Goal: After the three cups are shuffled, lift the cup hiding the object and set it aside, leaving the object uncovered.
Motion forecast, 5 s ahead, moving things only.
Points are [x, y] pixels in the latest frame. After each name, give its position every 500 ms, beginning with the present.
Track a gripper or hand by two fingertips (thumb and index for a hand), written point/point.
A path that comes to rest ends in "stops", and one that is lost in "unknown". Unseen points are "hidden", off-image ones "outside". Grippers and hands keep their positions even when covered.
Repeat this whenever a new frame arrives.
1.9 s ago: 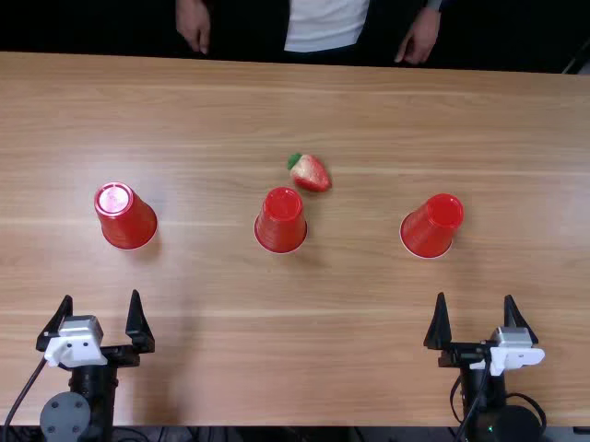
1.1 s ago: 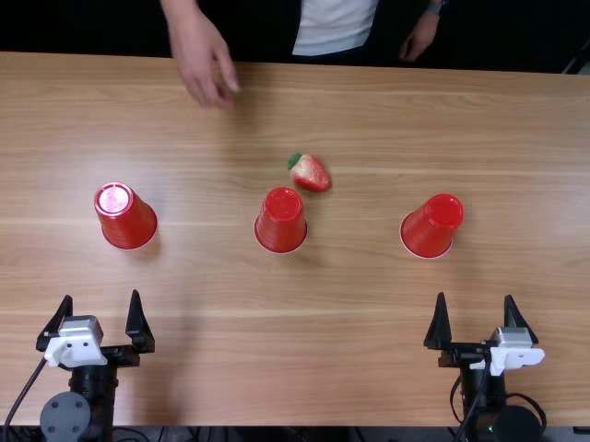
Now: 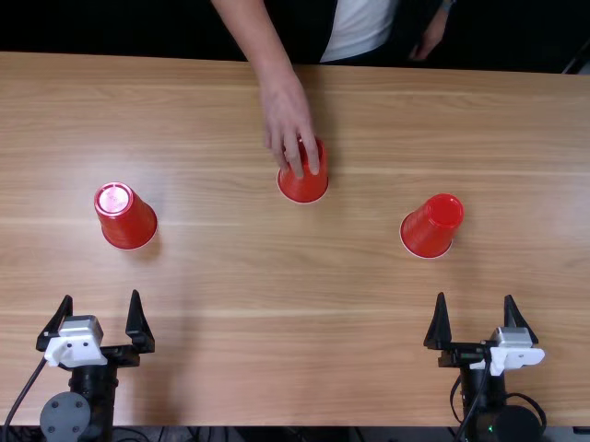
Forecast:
red plastic cup: [125, 215] [125, 215] [125, 215] [125, 215] [125, 215] [125, 215] [125, 215] [128, 214] [163, 185] [267, 169] [390, 198]
red plastic cup: [302, 170] [294, 189] [286, 207] [281, 226] [336, 257] [426, 223] [424, 216] [421, 216] [396, 253] [281, 264] [158, 235]
red plastic cup: [431, 226] [431, 226] [431, 226] [431, 223] [365, 201] [270, 217] [272, 224] stops
hand on the left: [312, 152]/[315, 172] [298, 151]/[298, 176] [284, 151]/[280, 179] [278, 161]/[274, 191] [336, 208]/[343, 239] [428, 181]/[435, 208] [378, 133]/[386, 159] [218, 104]/[213, 128] [198, 114]/[193, 139] [273, 123]/[273, 147] [394, 154]/[404, 175]
hand on the right: [412, 56]/[419, 59] [420, 88]/[429, 102] [429, 119]/[439, 145] [435, 153]/[446, 187] [378, 146]/[376, 177] [288, 153]/[277, 186] [342, 134]/[345, 165] [418, 117]/[427, 142] [391, 179]/[400, 213] [277, 204]/[277, 245] [161, 169]/[145, 217]

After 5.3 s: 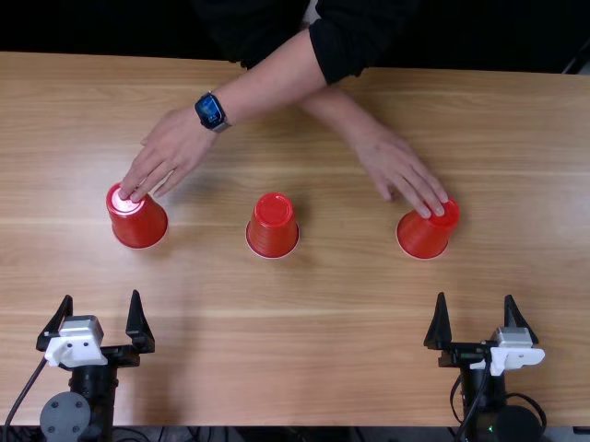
hand on the left: [431, 180]/[446, 201] [341, 126]/[346, 142] [251, 72]/[246, 84] [194, 36]/[185, 45] [201, 38]/[196, 46] [195, 48]/[189, 55] [172, 46]/[164, 54] [190, 51]/[181, 56] [210, 55]/[201, 58] [204, 55]/[195, 58] [197, 55]/[188, 58]
hand on the right: [143, 143]/[122, 195] [245, 100]/[234, 133] [347, 56]/[346, 72] [411, 37]/[417, 40] [398, 60]/[407, 64] [391, 57]/[400, 61] [364, 55]/[368, 61] [375, 58]/[377, 63] [391, 59]/[394, 64] [386, 57]/[390, 62] [381, 54]/[386, 59]
robot's left gripper: [73, 295]/[136, 291] [73, 295]/[136, 291] [73, 295]/[136, 291] [74, 296]/[137, 291] [63, 309]/[132, 307] [34, 290]/[112, 286] [27, 269]/[106, 266] [37, 252]/[113, 251] [46, 242]/[119, 242] [60, 213]/[128, 214] [76, 201]/[138, 201]
robot's right gripper: [442, 292]/[507, 293] [443, 292]/[507, 293] [444, 292]/[508, 294] [448, 291]/[513, 295] [467, 291]/[537, 298] [485, 275]/[561, 282] [480, 263]/[555, 266] [458, 254]/[528, 253] [452, 246]/[520, 243] [449, 243]/[516, 241] [449, 243]/[516, 241]

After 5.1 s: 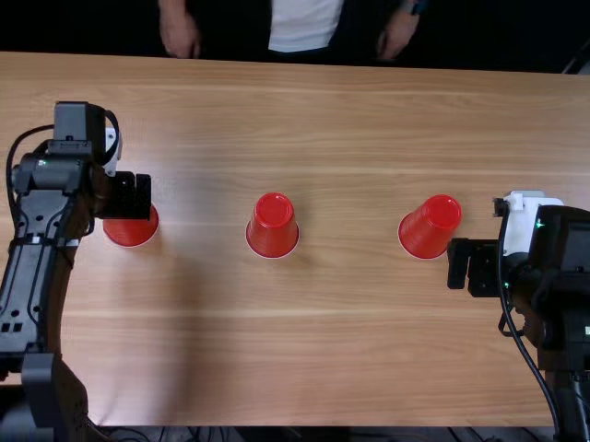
red plastic cup: [127, 213] [127, 213] [127, 216] [126, 219] [106, 199] [36, 209] [29, 243] [34, 259] [35, 262] [34, 262] hidden
hand on the left: [196, 55]/[187, 58] [160, 54]/[150, 58] [177, 55]/[167, 58] [198, 56]/[189, 59] [236, 54]/[228, 60] [241, 51]/[232, 59] [211, 55]/[203, 59] stops
hand on the right: [380, 53]/[385, 59] [348, 51]/[352, 58] [363, 54]/[366, 61] [384, 57]/[385, 65] [428, 63]/[434, 67] [434, 64]/[443, 68] [401, 62]/[408, 67] [399, 57]/[407, 62] [398, 57]/[406, 62] [392, 59]/[398, 64] [391, 58]/[396, 63]
robot's left gripper: [77, 200]/[139, 199] [85, 198]/[144, 196] [91, 197]/[143, 195] [100, 206]/[134, 205] [79, 186]/[117, 181] outside/[33, 191] outside/[27, 228] outside/[36, 235] outside/[40, 232] outside/[47, 209] [35, 273]/[106, 256]
robot's right gripper: [449, 243]/[516, 241] [449, 243]/[516, 240] [449, 243]/[516, 240] [449, 243]/[516, 240] [449, 243]/[516, 240] [447, 246]/[513, 244] [443, 252]/[509, 249] [443, 254]/[508, 251] [442, 254]/[507, 251] [440, 255]/[505, 251] [436, 285]/[504, 277]

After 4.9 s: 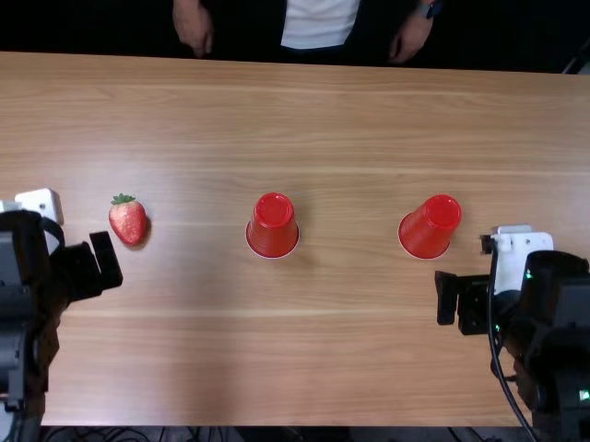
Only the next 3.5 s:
robot's left gripper: [33, 256]/[105, 239] [40, 315]/[110, 297] [53, 350]/[119, 335] [51, 352]/[117, 338] [52, 305]/[120, 296] [72, 293]/[137, 292] stops
robot's right gripper: [436, 273]/[503, 266] [438, 310]/[505, 302] [439, 335]/[508, 328] [448, 357]/[520, 352] [447, 313]/[519, 310] [440, 291]/[510, 289] [436, 292]/[503, 290] [436, 292]/[503, 290]

